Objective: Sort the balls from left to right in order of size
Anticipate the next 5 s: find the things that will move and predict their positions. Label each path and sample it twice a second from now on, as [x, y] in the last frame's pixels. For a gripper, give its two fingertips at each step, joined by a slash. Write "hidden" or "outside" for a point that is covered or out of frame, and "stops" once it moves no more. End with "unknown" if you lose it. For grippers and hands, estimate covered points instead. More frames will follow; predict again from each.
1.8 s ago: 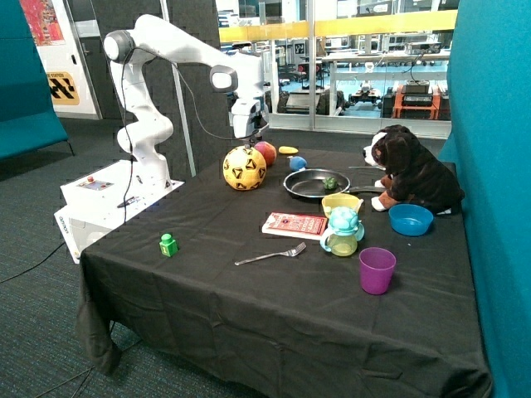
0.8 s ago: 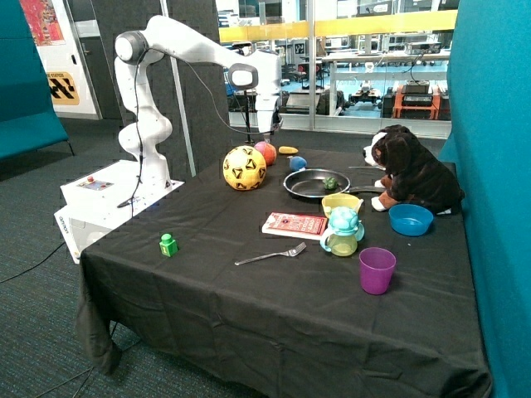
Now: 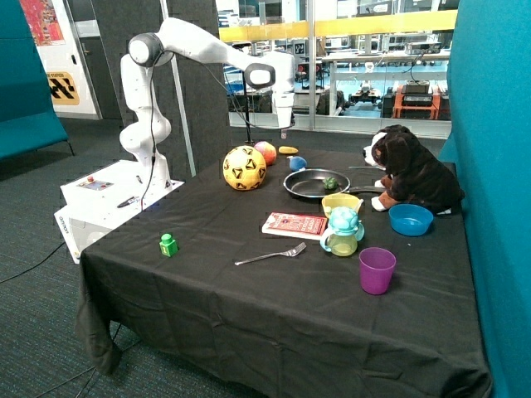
gripper: [285, 137]/[284, 131] [290, 140]/[287, 134] [294, 146]/[290, 140] [296, 152]/[293, 146] [297, 158]/[294, 151] [298, 160]/[295, 153] [299, 162]/[296, 155] [299, 165]/[297, 158] [299, 166]/[297, 159] stops

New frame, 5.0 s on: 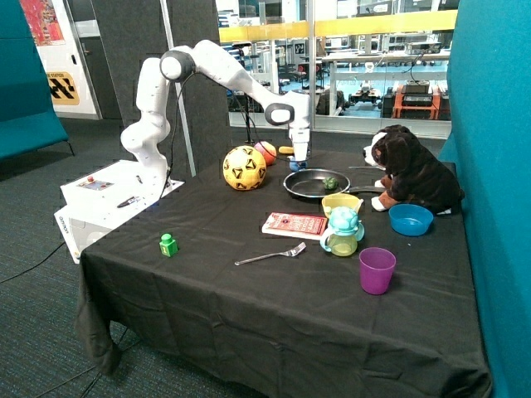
small blue ball: [298, 164] [298, 164] [296, 156] [292, 145] [285, 138] [275, 136] [259, 142] [243, 151] [233, 162] [225, 173] [217, 184]
gripper: [300, 167]/[299, 163] [300, 166]/[299, 164] [298, 157]/[298, 155] [294, 146]/[294, 144] [286, 139]/[286, 137] [275, 137]/[276, 135] [258, 143]/[261, 141] [240, 153]/[245, 151] [222, 165]/[227, 163] [215, 175]/[220, 173] [211, 186]/[217, 183]

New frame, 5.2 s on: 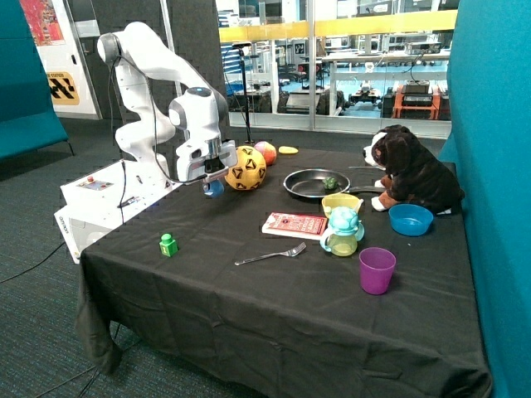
small blue ball: [214, 188] [212, 197] [210, 202] [209, 204] [208, 205] [208, 205] [204, 206] stops
gripper: [209, 188]/[215, 186] [207, 196]/[213, 194] [206, 202]/[211, 199] [203, 205]/[209, 202] [203, 206]/[209, 203] [203, 205]/[212, 201] [198, 207]/[209, 201] [196, 206]/[209, 200] [196, 207]/[213, 198] [198, 206]/[216, 196] [205, 195]/[221, 185]

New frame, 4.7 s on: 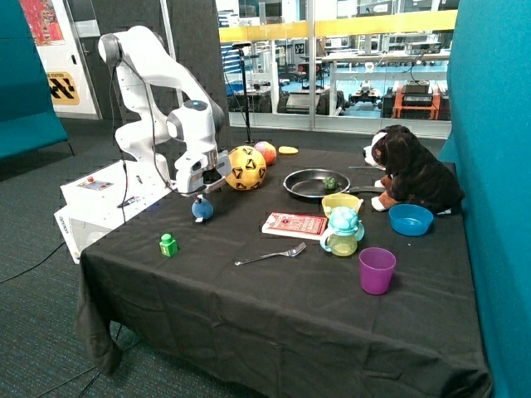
gripper: [200, 202]/[218, 192] [209, 188]/[224, 178] [224, 171]/[233, 162] [236, 159]/[240, 151] [246, 150]/[246, 142] [255, 142]/[252, 136] [261, 135]/[255, 130] [263, 132]/[258, 127] [264, 134]/[262, 128] [261, 139]/[261, 134] [261, 143]/[262, 137]

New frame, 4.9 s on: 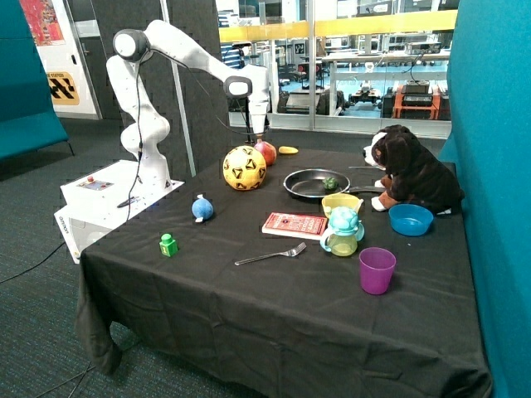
pink and orange ball: [265, 153] [265, 153] [265, 154] [265, 155] [266, 155] [266, 156] [266, 156] [268, 149] [269, 139] [270, 127] [269, 120]
gripper: [261, 142]/[262, 136] [260, 146]/[261, 140] [261, 149]/[261, 143] [264, 151]/[263, 145] [265, 153]/[264, 147] [265, 153]/[265, 149] [265, 153]/[265, 152] [266, 148]/[266, 148] [269, 139]/[269, 138] [270, 123]/[270, 123] [269, 117]/[269, 116]

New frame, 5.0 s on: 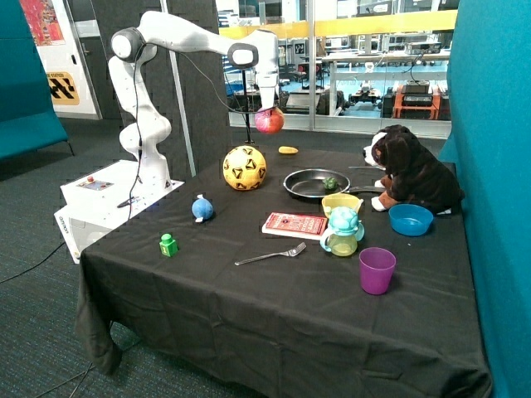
pink and orange ball: [269, 120] [265, 123] [259, 128] [246, 135] [233, 143] [225, 155] [222, 164] [221, 173] [221, 179] [222, 182] [223, 184]
gripper: [269, 117]/[269, 116] [264, 119]/[265, 118] [258, 124]/[258, 124] [245, 131]/[246, 131] [231, 140]/[232, 139] [223, 151]/[224, 151] [221, 160]/[221, 160] [219, 169]/[220, 169] [218, 175]/[219, 175] [219, 180]/[219, 180] [223, 179]/[224, 178]

